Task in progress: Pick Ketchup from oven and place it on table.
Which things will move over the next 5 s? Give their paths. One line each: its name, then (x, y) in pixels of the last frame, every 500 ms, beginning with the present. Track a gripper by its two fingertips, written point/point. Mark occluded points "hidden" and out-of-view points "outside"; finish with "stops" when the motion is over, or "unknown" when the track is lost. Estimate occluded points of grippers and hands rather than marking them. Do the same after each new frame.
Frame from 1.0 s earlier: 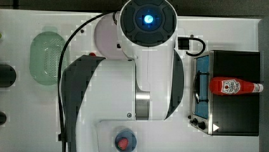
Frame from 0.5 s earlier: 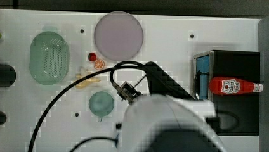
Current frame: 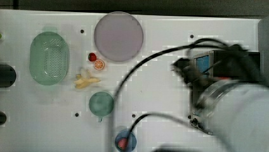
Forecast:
red ketchup bottle: (235, 86) (235, 86) (235, 86) (235, 84) (237, 83) (240, 83) (239, 75) hidden hidden hidden (144, 77)
gripper: (204, 100)/(184, 71) (236, 98)/(227, 73) (251, 93)/(247, 70) (237, 92)/(235, 70) (231, 92)/(230, 75) (240, 93)/(238, 78) (239, 82)/(231, 64) (195, 59)/(179, 47) (147, 69)/(131, 62) (142, 83)/(128, 77) (147, 91)/(135, 85)

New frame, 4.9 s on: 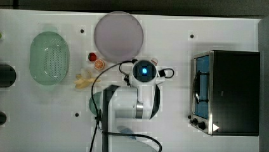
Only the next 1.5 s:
red ketchup bottle: (143, 76) (147, 81) stops
gripper: (146, 91)/(134, 84) (152, 95)/(137, 86) (154, 89)/(138, 77) (166, 73)/(146, 52)

